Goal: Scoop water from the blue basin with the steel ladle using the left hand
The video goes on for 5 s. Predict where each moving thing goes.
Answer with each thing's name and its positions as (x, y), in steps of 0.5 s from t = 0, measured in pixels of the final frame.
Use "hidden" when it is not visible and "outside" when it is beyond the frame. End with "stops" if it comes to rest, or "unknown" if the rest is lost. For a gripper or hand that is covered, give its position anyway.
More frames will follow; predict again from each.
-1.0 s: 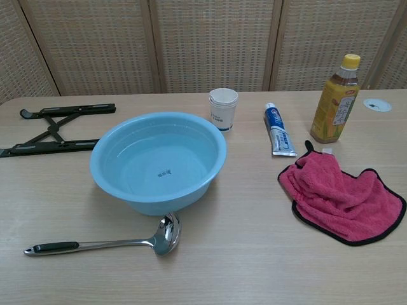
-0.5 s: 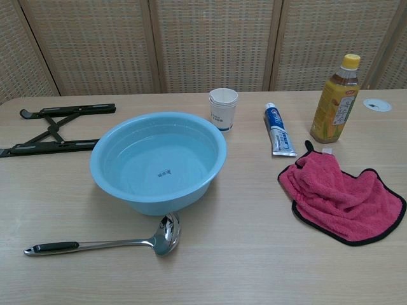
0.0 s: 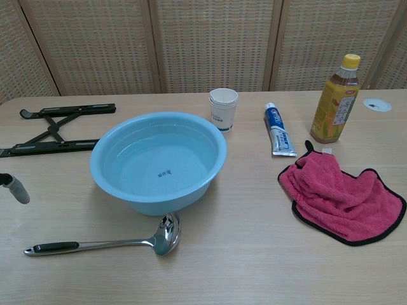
steel ladle: (121, 241) (121, 241) (121, 241) (121, 241) (120, 243) (119, 254) (115, 253) (106, 231) (119, 172) (142, 132) (146, 143)
robot's left hand: outside (34, 236) (64, 240) (71, 246) (70, 248) (70, 244) (58, 230) (39, 209) (47, 133) (84, 95) (95, 112)

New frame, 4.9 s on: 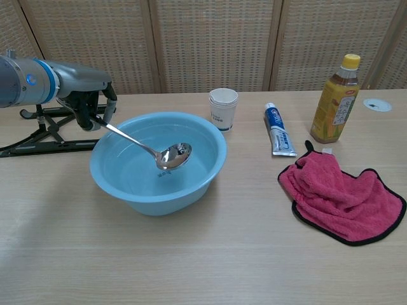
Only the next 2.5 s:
steel ladle: (145, 141) (150, 152) (156, 157) (162, 156) (166, 140) (167, 125)
robot's left hand: (94, 109) (107, 114) (125, 121) (130, 117) (123, 96) (123, 72)

